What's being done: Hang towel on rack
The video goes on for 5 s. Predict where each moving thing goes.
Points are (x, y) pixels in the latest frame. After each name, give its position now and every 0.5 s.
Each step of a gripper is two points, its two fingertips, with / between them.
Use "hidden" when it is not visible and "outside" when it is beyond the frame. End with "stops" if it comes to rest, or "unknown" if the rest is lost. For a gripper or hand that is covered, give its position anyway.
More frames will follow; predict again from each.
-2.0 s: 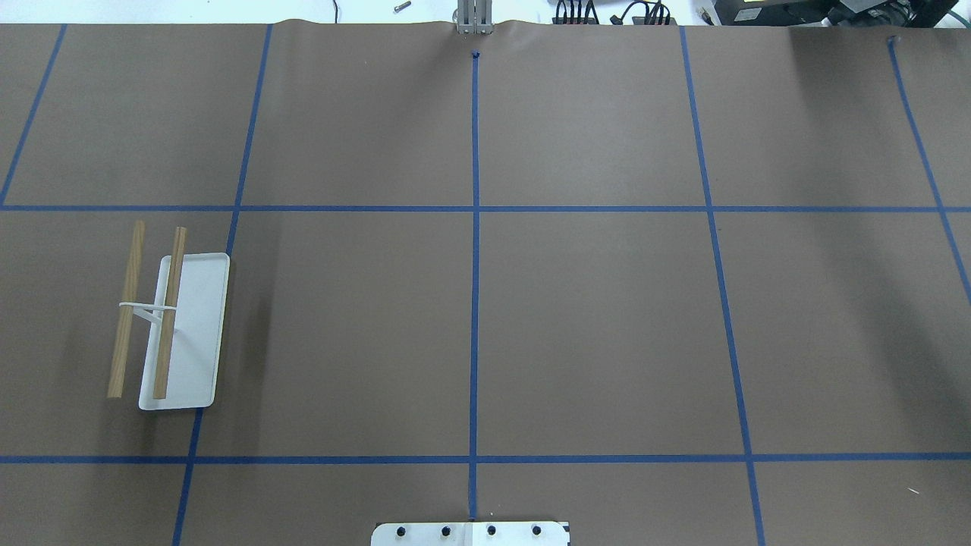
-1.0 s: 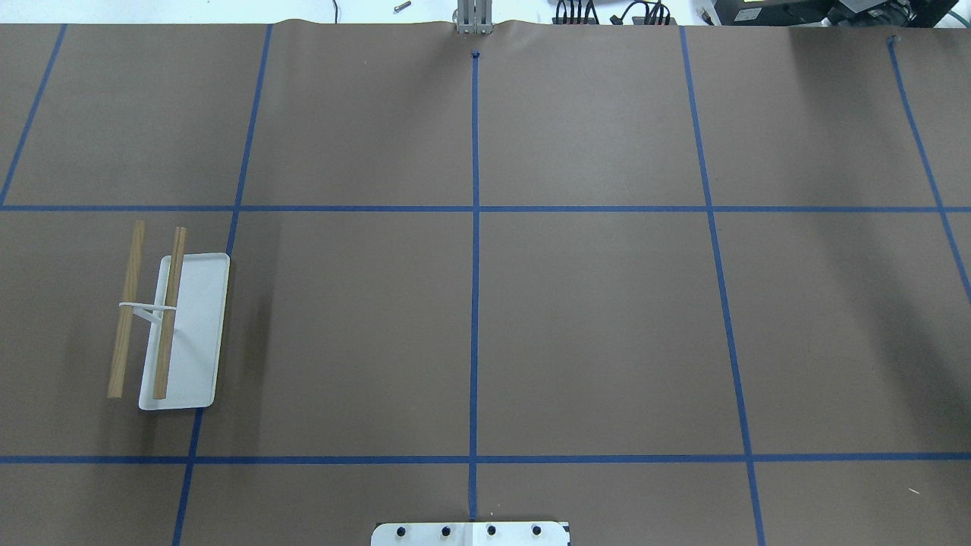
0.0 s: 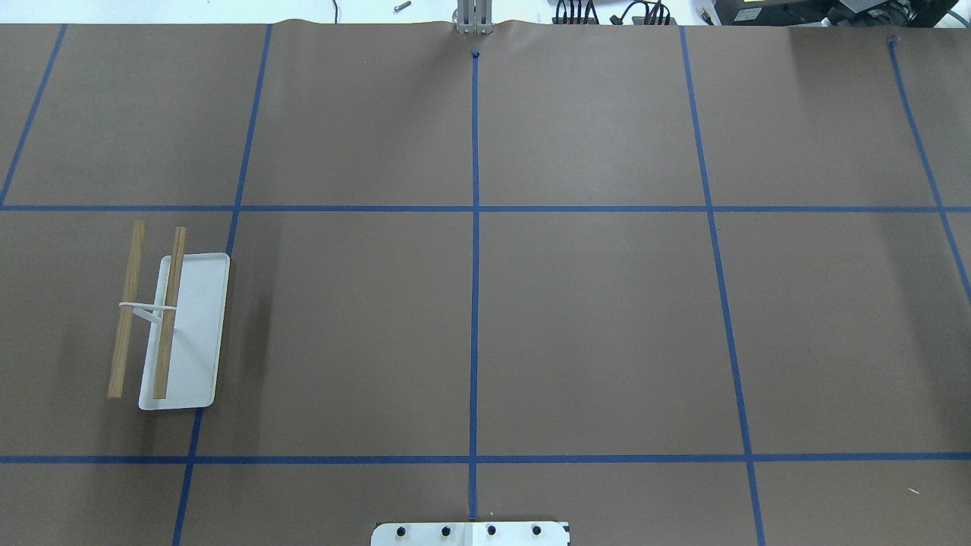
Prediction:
blue and grey towel: hidden hidden hidden hidden hidden hidden hidden hidden hidden (938, 168) (801, 185)
robot's left gripper: outside outside outside outside outside outside outside outside outside outside outside/(17, 78)
robot's right gripper: outside outside outside outside outside outside outside outside outside outside (866, 101)/(867, 102)

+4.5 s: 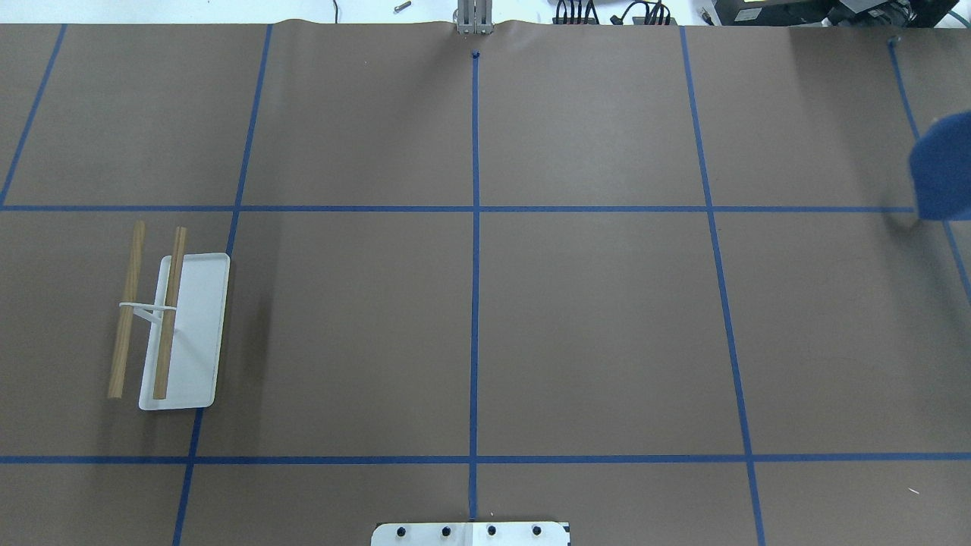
blue and grey towel: (950, 167) (813, 183) (675, 200) (597, 212) (545, 222) (494, 233) (458, 252) (459, 251) (471, 243) stops
robot's left gripper: outside outside/(4, 84) (85, 78)/(133, 43) (215, 117)/(264, 73) (311, 155)/(355, 97) (361, 178)/(405, 118) (385, 193)/(431, 134) (395, 202)/(440, 144) (399, 203)/(443, 147) (415, 209)/(456, 157) (425, 203)/(456, 165)
robot's right gripper: outside (882, 100)/(883, 101) (700, 131)/(701, 131) (600, 162)/(601, 162) (534, 174)/(535, 174) (483, 180)/(484, 180) (445, 203)/(446, 202) (441, 208)/(442, 207) (454, 195)/(455, 194) (454, 198)/(455, 196) (452, 204)/(453, 203)

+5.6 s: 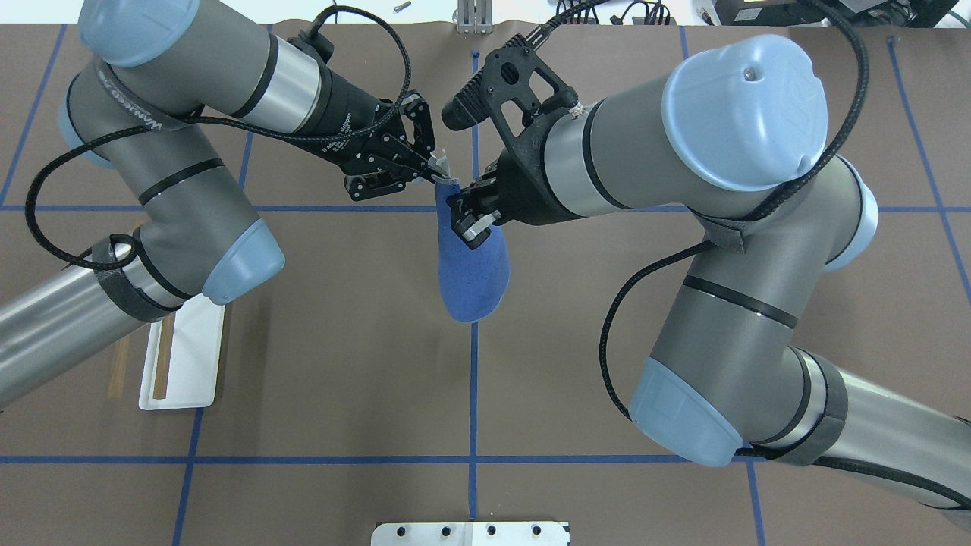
blue and grey towel: (473, 250) (452, 227) (393, 216) (310, 257) (218, 271) (168, 260) (148, 259) (136, 261) (140, 263) (171, 264) (171, 264)
robot's left gripper: (442, 178)/(443, 178) (425, 165)/(426, 165) (384, 158)/(384, 158) (279, 213)/(280, 213) (161, 220)/(161, 219) (79, 211)/(79, 211) (48, 223)/(48, 222) (28, 246)/(28, 246) (17, 258)/(19, 253) outside outside
robot's right gripper: (455, 204)/(455, 203) (482, 205)/(503, 182) (549, 222)/(600, 172) (635, 209)/(690, 171) (661, 208)/(720, 180) (689, 199)/(751, 177) (706, 192)/(770, 171) (736, 190)/(802, 172) (767, 192)/(834, 176) (819, 194)/(886, 180) (940, 178)/outside

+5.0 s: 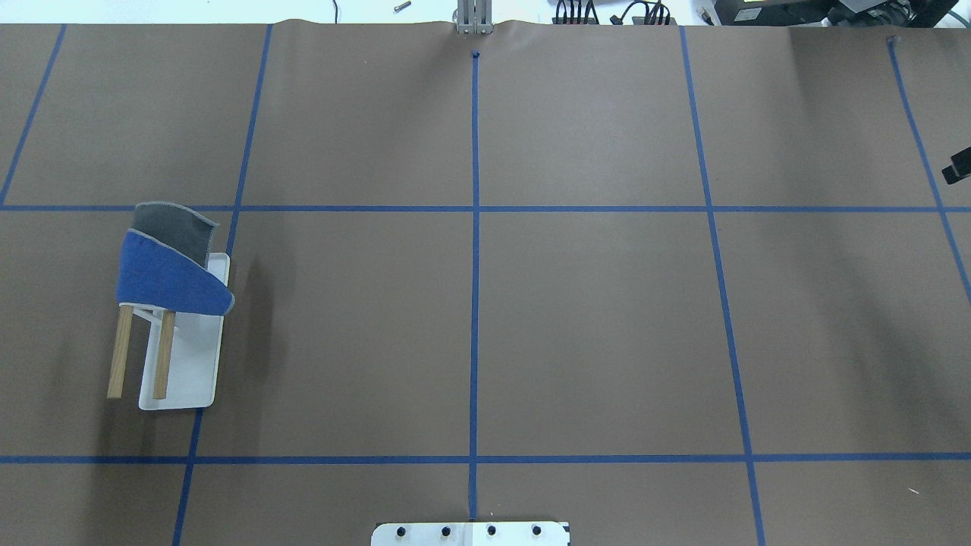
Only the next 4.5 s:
robot's right gripper: (947, 178)/outside outside outside outside outside outside stops

